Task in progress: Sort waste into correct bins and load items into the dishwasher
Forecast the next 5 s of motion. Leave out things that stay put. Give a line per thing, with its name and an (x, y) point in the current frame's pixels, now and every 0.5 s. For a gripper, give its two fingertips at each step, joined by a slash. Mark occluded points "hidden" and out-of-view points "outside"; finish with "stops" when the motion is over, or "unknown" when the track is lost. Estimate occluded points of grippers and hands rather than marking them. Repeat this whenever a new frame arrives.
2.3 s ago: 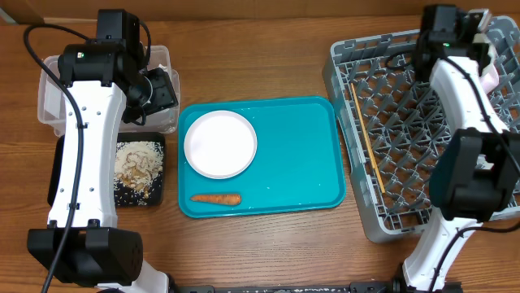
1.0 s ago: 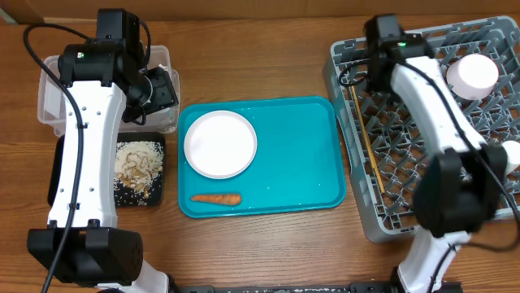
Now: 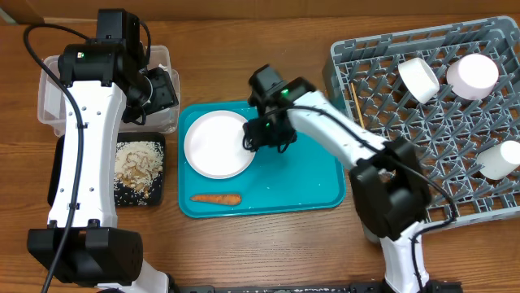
white plate: (220, 144) (245, 128) (283, 105) (379, 54) (396, 52) (377, 68) (369, 74) (362, 81) stops
robot's left gripper: (147, 111)/(173, 100) (147, 111)/(173, 100) (147, 111)/(173, 100) (147, 110)/(173, 100) (147, 109)/(173, 99) (147, 109)/(173, 99) (147, 109)/(173, 98) (165, 121)/(191, 110) (206, 188)/(243, 167) (221, 217)/(250, 190) (216, 219)/(240, 195)
robot's right gripper: (250, 148)/(273, 142) (260, 150)/(260, 150) (329, 81)/(329, 81) (439, 45)/(439, 45) (411, 79)/(411, 79) (340, 93)/(367, 92) (291, 125)/(330, 114) (286, 142)/(323, 131) (348, 97)/(390, 98) (348, 98)/(389, 103) (348, 98)/(389, 104)

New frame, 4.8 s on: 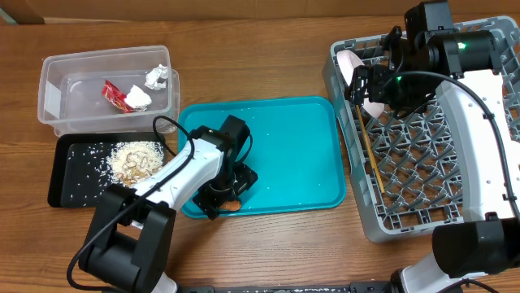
orange carrot: (217, 203) (214, 201) (210, 199) (210, 193) (210, 193) (208, 184) (169, 167) (118, 168) (104, 181) (108, 188) (108, 188)
robot's left gripper: (217, 216)/(245, 190) (220, 216)/(233, 203) (210, 222)/(230, 204) (203, 199)/(227, 178) (205, 204)/(226, 185) (215, 192)/(216, 191) (178, 159)/(180, 156) (105, 169)/(107, 165) (106, 185)/(108, 182) (108, 195)/(117, 176) (105, 117)/(139, 91)
robot's right gripper: (348, 98)/(389, 103) (348, 98)/(389, 104) (348, 98)/(389, 104) (348, 98)/(389, 104) (348, 98)/(389, 104) (348, 98)/(389, 104) (348, 98)/(389, 104) (348, 98)/(389, 104) (348, 99)/(389, 105) (348, 99)/(389, 105) (340, 56)/(379, 57)

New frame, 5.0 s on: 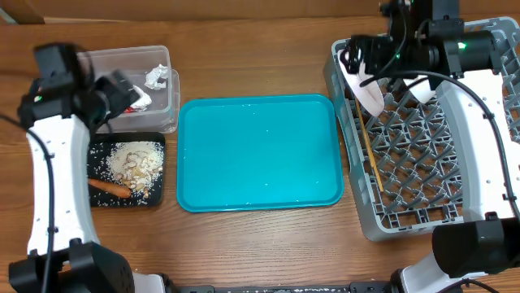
robot's left gripper: (105, 117)/(139, 91) (133, 152)/(176, 140) (111, 169)/(160, 159) (118, 199)/(166, 189) (119, 200)/(166, 189) (119, 201)/(166, 190) (119, 201)/(166, 190) (119, 201)/(166, 190) (119, 201)/(166, 190) (119, 201)/(166, 190) (134, 175)/(178, 170)
robot's right gripper: (340, 56)/(379, 57) (344, 88)/(385, 87) (373, 100)/(421, 99) (374, 150)/(419, 155) (370, 133)/(415, 136) (391, 133)/(440, 132) (378, 165)/(421, 163) stops

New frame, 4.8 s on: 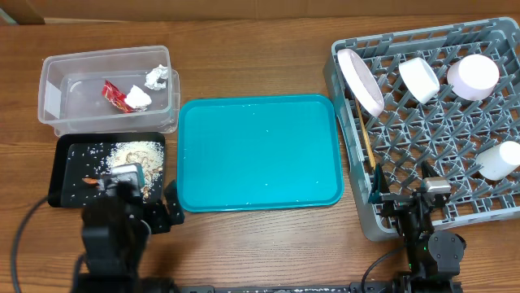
robot's left gripper: (129, 189)/(175, 182) (126, 168)/(172, 163) (141, 172)/(185, 172) stops

